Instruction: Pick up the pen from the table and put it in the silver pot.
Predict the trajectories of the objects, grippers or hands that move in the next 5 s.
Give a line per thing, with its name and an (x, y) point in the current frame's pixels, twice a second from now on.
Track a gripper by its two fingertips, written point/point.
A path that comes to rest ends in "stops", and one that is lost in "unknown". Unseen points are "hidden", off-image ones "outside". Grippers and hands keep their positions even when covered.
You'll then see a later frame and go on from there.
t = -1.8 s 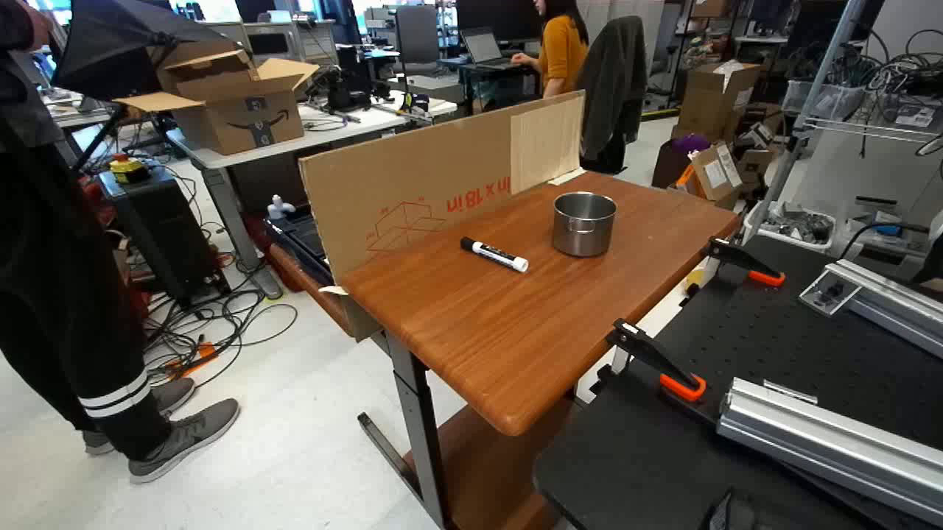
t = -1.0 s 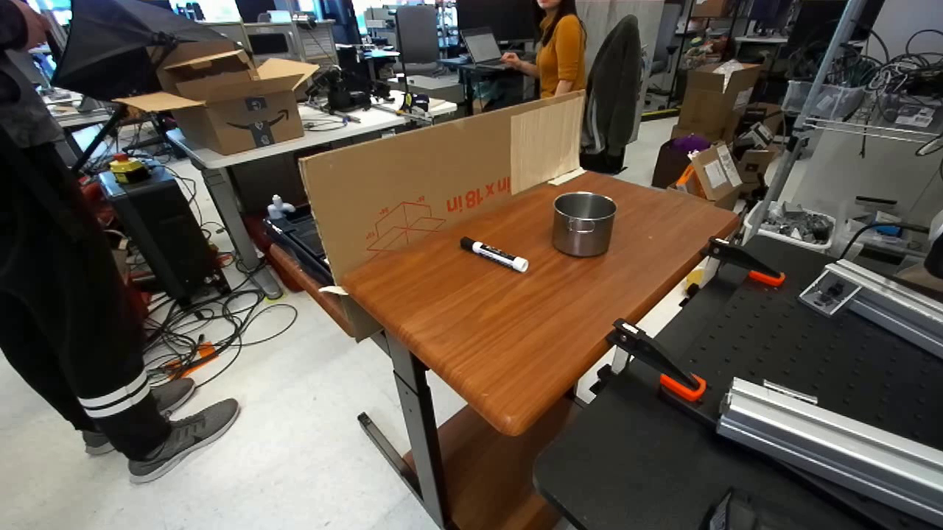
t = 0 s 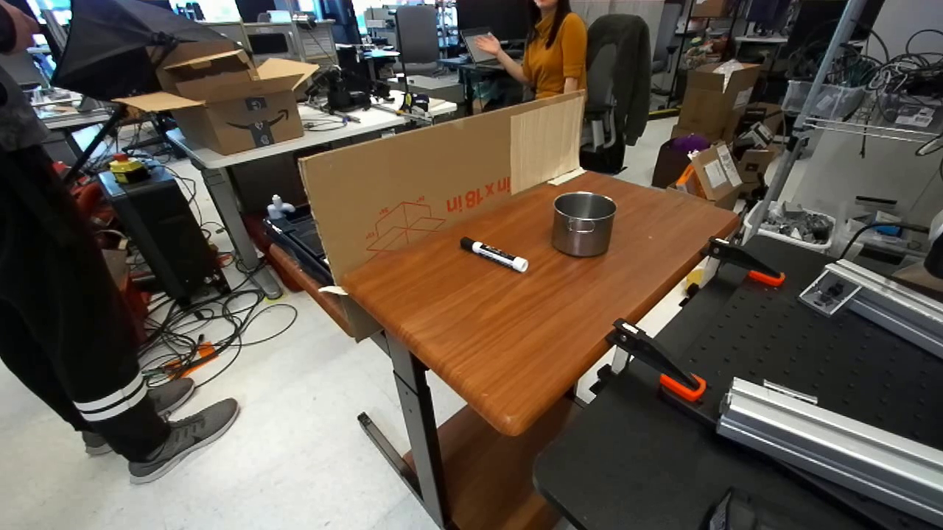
gripper: (772, 28)/(762, 21) (724, 46)/(701, 48) (624, 74)/(587, 89) (565, 129)/(530, 152) (520, 174)/(487, 198) (499, 203)/(467, 228) (492, 211)/(460, 237) (492, 212)/(459, 237) (492, 212)/(459, 237) (491, 215)/(458, 240) (490, 232)/(455, 257)

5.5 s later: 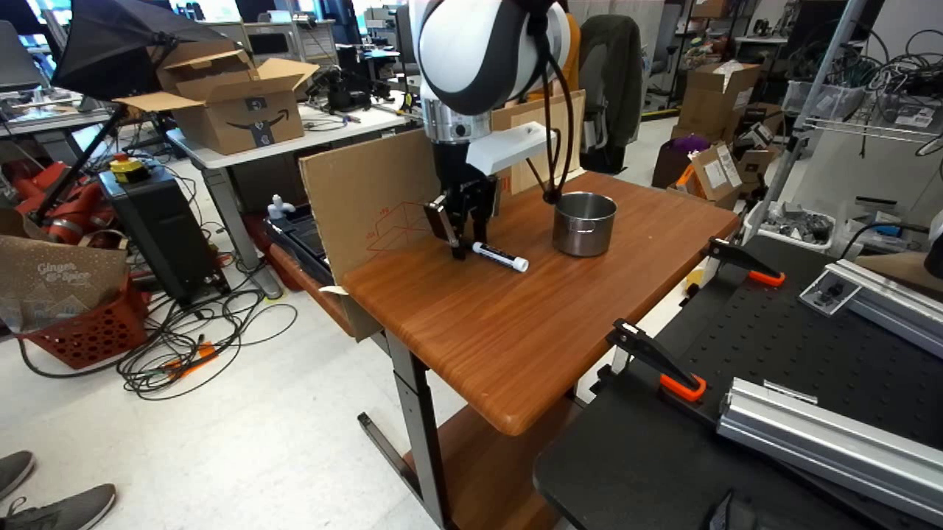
black and white marker pen: (494, 255) (494, 246) (495, 238) (498, 217) (513, 175) (534, 156) (549, 169) (561, 176) (569, 171) (576, 178) (576, 186)
gripper: (480, 244)/(461, 258) (471, 248)/(464, 253) (471, 244)/(464, 249) (477, 198)/(469, 202) (496, 155)/(487, 158) (520, 130)/(511, 133) (535, 154)/(525, 157) (546, 150)/(536, 153) (554, 145)/(544, 149) (561, 152)/(552, 156) (561, 161)/(551, 165)

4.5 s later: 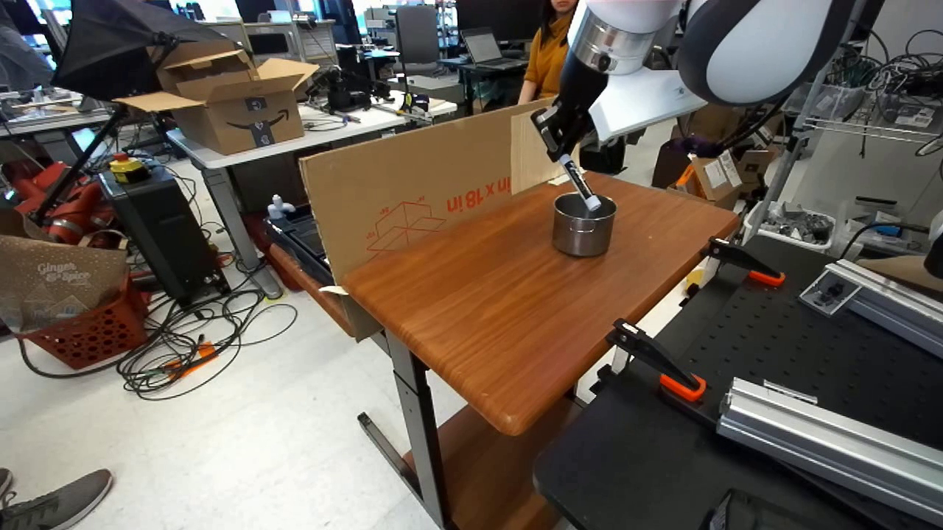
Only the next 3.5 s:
black and white marker pen: (576, 178) (576, 186) (575, 195) (574, 203) stops
gripper: (562, 153)/(552, 156) (561, 162)/(551, 165) (555, 176)/(545, 179) (555, 176)/(540, 181) (565, 169)/(526, 183) (568, 166)/(523, 182) (568, 164)/(523, 180) (567, 154)/(522, 168)

